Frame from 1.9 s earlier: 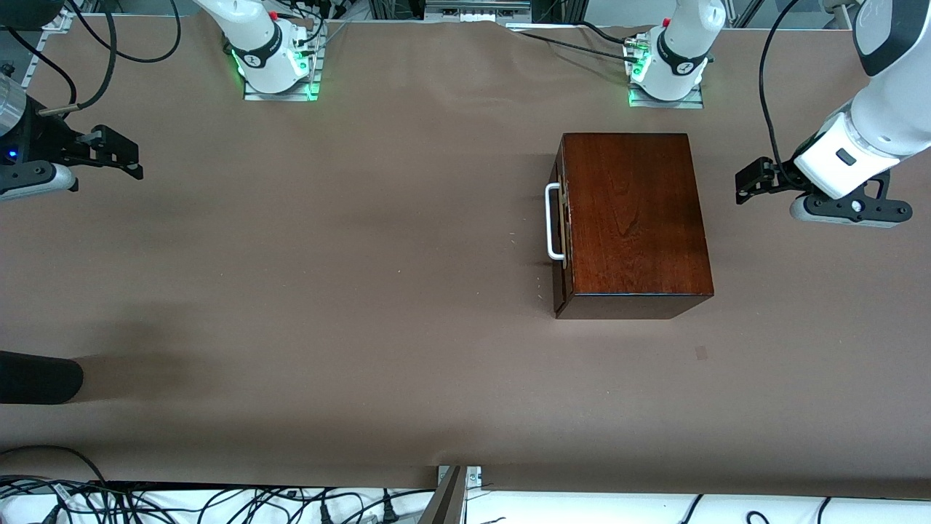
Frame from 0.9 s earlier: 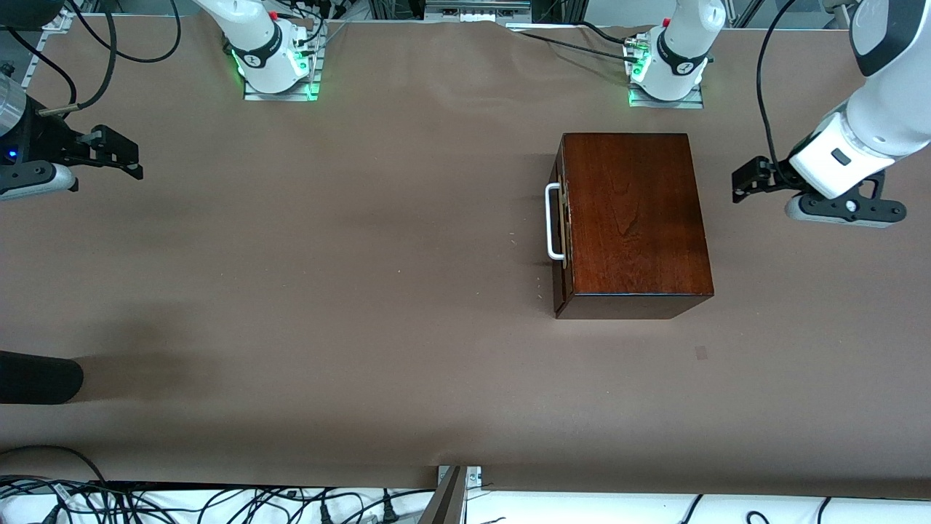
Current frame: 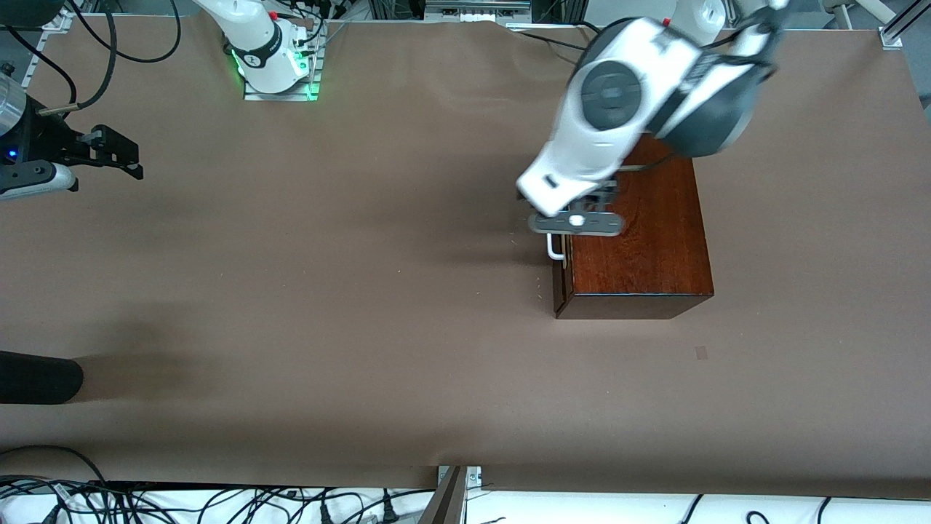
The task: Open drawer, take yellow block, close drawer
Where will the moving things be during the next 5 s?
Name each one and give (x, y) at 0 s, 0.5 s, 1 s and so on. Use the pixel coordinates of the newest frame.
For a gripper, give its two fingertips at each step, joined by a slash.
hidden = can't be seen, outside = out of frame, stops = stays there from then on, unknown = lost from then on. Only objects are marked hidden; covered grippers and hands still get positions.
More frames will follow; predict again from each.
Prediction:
wooden drawer with white handle: (617, 221) (617, 221) (617, 221) (617, 221) (615, 221) (602, 221) (587, 221) (568, 221) (561, 221) stops
yellow block: hidden hidden hidden hidden hidden hidden (558, 211) (539, 211) (532, 210) (531, 210) hidden
robot's left gripper: (536, 200)/(586, 202) (516, 214)/(562, 214) (516, 221)/(559, 218) (510, 223)/(552, 220) (510, 222)/(550, 220) (498, 222)/(538, 220) (482, 223)/(521, 221) (463, 222)/(502, 221) (456, 220)/(495, 219) (461, 211)/(502, 209) (539, 215)/(591, 217)

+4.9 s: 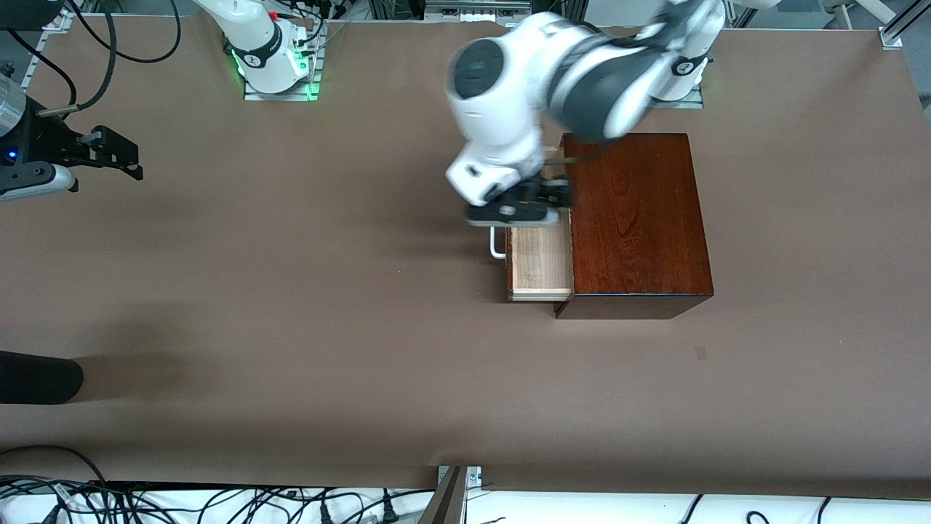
yellow block: hidden (531, 210) (531, 210) (531, 210) (531, 210) (531, 210) (531, 210) (531, 210) (531, 210) (532, 205) (491, 212)
robot's left gripper: (507, 211)/(555, 212) (625, 219)/(682, 224) (720, 189)/(781, 198) (757, 209)/(815, 212) (752, 200)/(810, 203) (756, 188)/(815, 193) (759, 194)/(819, 199) (764, 187)/(826, 195) stops
robot's right gripper: (79, 186)/(138, 176) (122, 202)/(177, 187) (228, 206)/(277, 180) (345, 194)/(382, 157) (456, 183)/(477, 142) (521, 205)/(531, 168) (528, 214)/(534, 179) (527, 218)/(533, 184) (527, 224)/(532, 198) (528, 221)/(532, 201) (496, 220)/(508, 199)

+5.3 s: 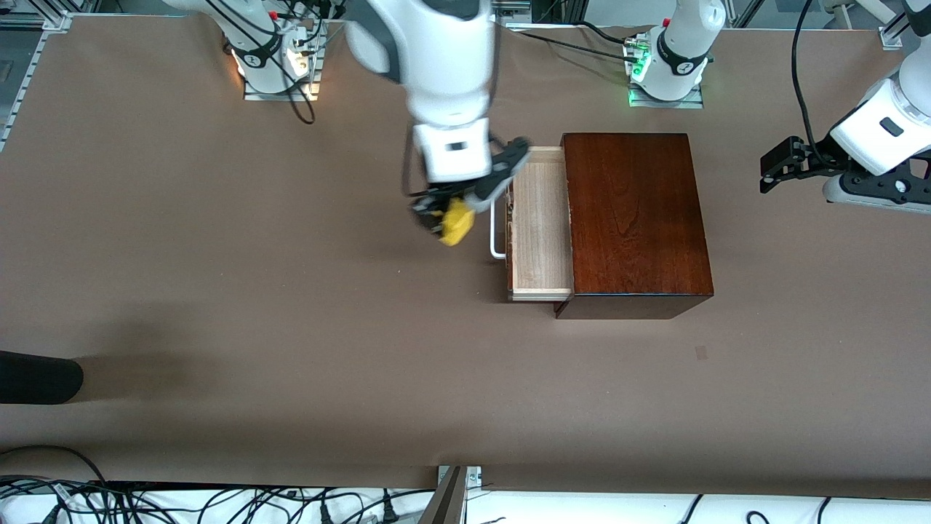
wooden drawer with white handle: (560, 221) (560, 221) (560, 221) (560, 221) (560, 221) (560, 221) (560, 221) (567, 221) (583, 221) (617, 221) (617, 221)
yellow block: (455, 221) (296, 272) (205, 275) (206, 270) (241, 258) (265, 257) stops
robot's left gripper: (764, 186)/(826, 195) (761, 186)/(822, 195) (697, 168)/(753, 190) (577, 145)/(613, 184) (491, 137)/(514, 178) (473, 177)/(479, 219) (470, 183)/(468, 223) (489, 198)/(485, 236) (511, 199)/(508, 238) (543, 219)/(540, 259) (530, 213)/(529, 254)
robot's right gripper: (436, 235)/(456, 215) (273, 282)/(303, 262) (186, 278)/(216, 264) (193, 271)/(219, 262) (232, 258)/(256, 252) (254, 257)/(276, 253) (254, 258)/(276, 255) (257, 258)/(278, 254) (247, 261)/(281, 256) (220, 251)/(262, 243) (176, 228)/(225, 217)

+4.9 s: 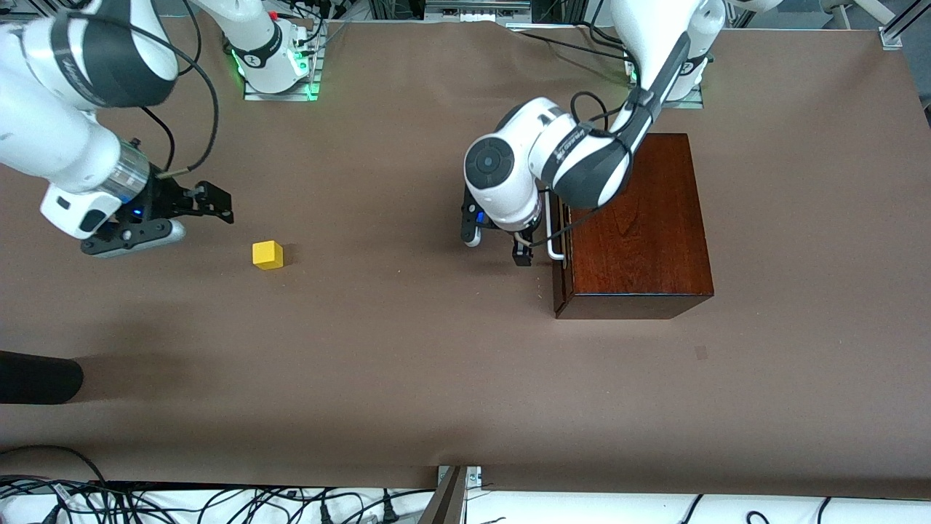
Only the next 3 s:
robot's left gripper: (532, 214)/(530, 255) (538, 213)/(551, 256) (642, 245)/(678, 288) (718, 235)/(775, 262) (769, 213)/(831, 216) (764, 193)/(824, 195) (758, 190)/(817, 191)
robot's right gripper: (181, 231)/(229, 220) (147, 203)/(199, 192) (145, 201)/(197, 189) (130, 202)/(185, 192) (111, 202)/(169, 191) (109, 202)/(168, 192) (99, 204)/(159, 195)

